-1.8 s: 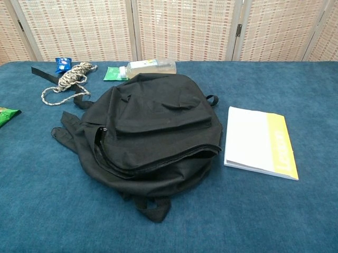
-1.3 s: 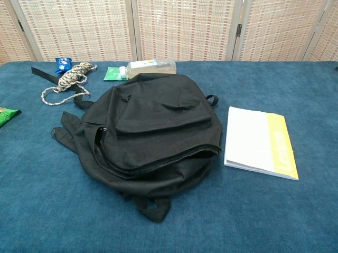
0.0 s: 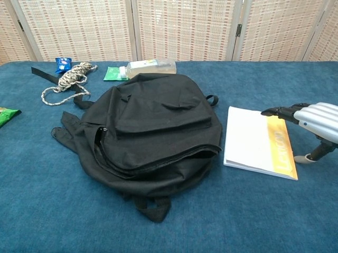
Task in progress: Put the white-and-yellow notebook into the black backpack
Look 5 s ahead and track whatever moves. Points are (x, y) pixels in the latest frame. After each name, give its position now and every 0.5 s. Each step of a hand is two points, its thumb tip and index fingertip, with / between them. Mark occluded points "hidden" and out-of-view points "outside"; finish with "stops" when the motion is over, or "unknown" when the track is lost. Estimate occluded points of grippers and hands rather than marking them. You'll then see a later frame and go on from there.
white-and-yellow notebook: (258, 142) (250, 138) (236, 128) (232, 128) (230, 125) (230, 122) (238, 120) (264, 93) (296, 35) (314, 8) (317, 13)
left hand: outside outside outside outside outside outside outside outside (57, 124)/(88, 88) (101, 163)/(134, 130) (125, 172)/(154, 140)
right hand: (293, 159)/(261, 113) (284, 152)/(257, 114) (266, 138)/(247, 102) (253, 142)/(230, 109) (246, 137)/(226, 108) (245, 133)/(240, 123) (255, 129)/(253, 121) (282, 99)/(283, 89) (312, 46)/(320, 36) outside outside

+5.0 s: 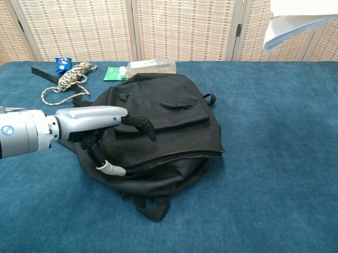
white-and-yellow notebook: (317, 13) (317, 17) (312, 20) (296, 22) (260, 61) (196, 104) (154, 118) (136, 122) (137, 120) (138, 120) (143, 123)
black backpack: (146, 135) (146, 135) (145, 135) (144, 130) (143, 120) (143, 116) stops
left hand: (125, 172)/(154, 140) (138, 162)/(157, 139) (135, 126)/(143, 119) (120, 79)/(130, 75) (115, 53)/(125, 51) (118, 46)/(126, 45) (117, 45)/(125, 44) (115, 43)/(123, 42) (114, 41)/(122, 41) (112, 41)/(121, 40) (112, 43)/(120, 43)
right hand: outside outside outside outside (286, 60)/(297, 44) (221, 101)/(228, 89) (175, 117)/(178, 108) (155, 123)/(155, 115) (151, 122)/(152, 115) (153, 123)/(141, 105) (165, 125)/(133, 84)

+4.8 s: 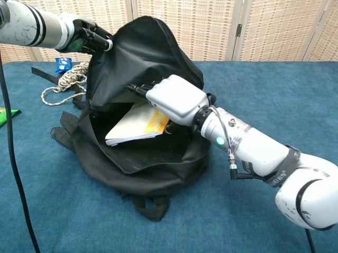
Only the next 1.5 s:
white-and-yellow notebook: (139, 121) (149, 125) hidden hidden
black backpack: (143, 114) (144, 118) (145, 132) (146, 135)
left hand: (111, 42)/(120, 41) (114, 46)/(121, 45) (114, 62)/(123, 49) (70, 62)/(80, 45)
right hand: (157, 125)/(126, 87) (177, 125)/(144, 78) (284, 123)/(251, 65) outside

